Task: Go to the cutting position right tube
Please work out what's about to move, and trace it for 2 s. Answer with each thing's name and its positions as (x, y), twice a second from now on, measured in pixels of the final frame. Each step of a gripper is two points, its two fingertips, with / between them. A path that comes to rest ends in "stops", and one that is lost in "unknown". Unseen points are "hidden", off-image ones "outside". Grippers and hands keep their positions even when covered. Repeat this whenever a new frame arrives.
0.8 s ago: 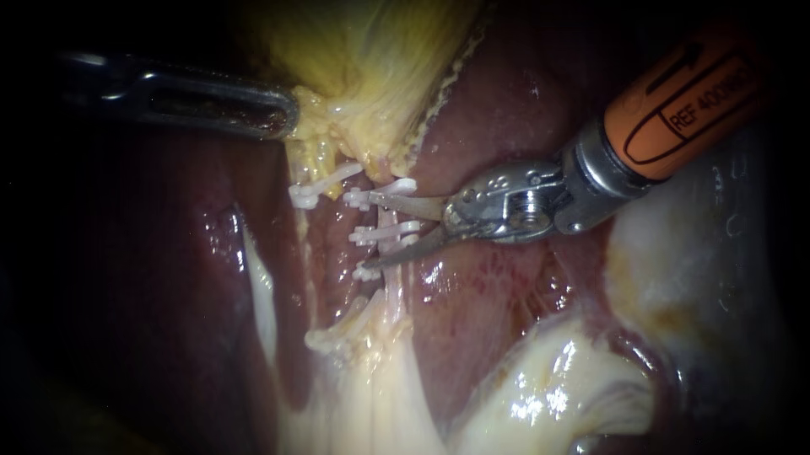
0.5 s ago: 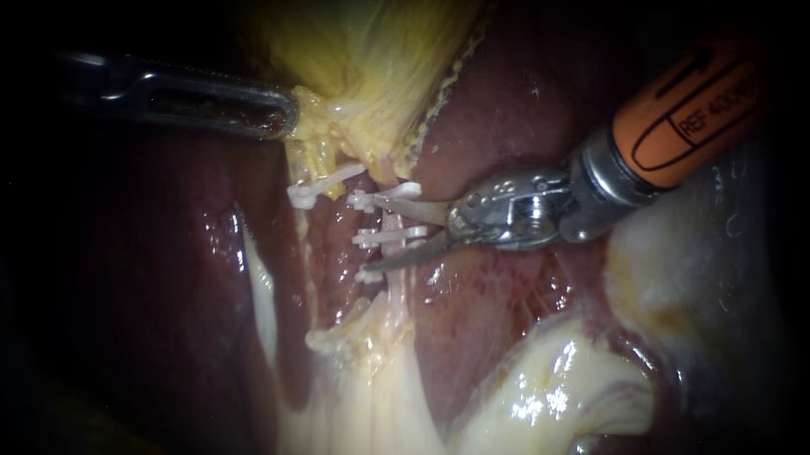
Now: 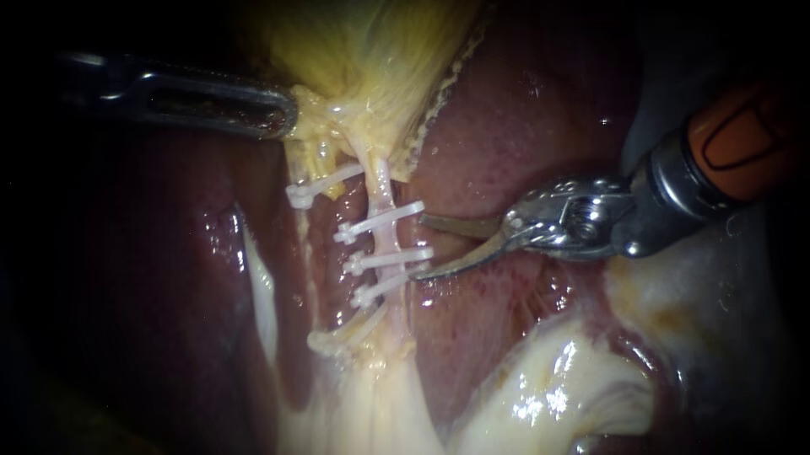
pale pink tube with three white clips: (386, 250) (385, 250) (378, 250) (370, 250) (362, 250)
right gripper: (419, 219)/(411, 277) (404, 212)/(394, 252) (367, 216)/(360, 258) (324, 222)/(322, 272) (281, 227)/(283, 287)

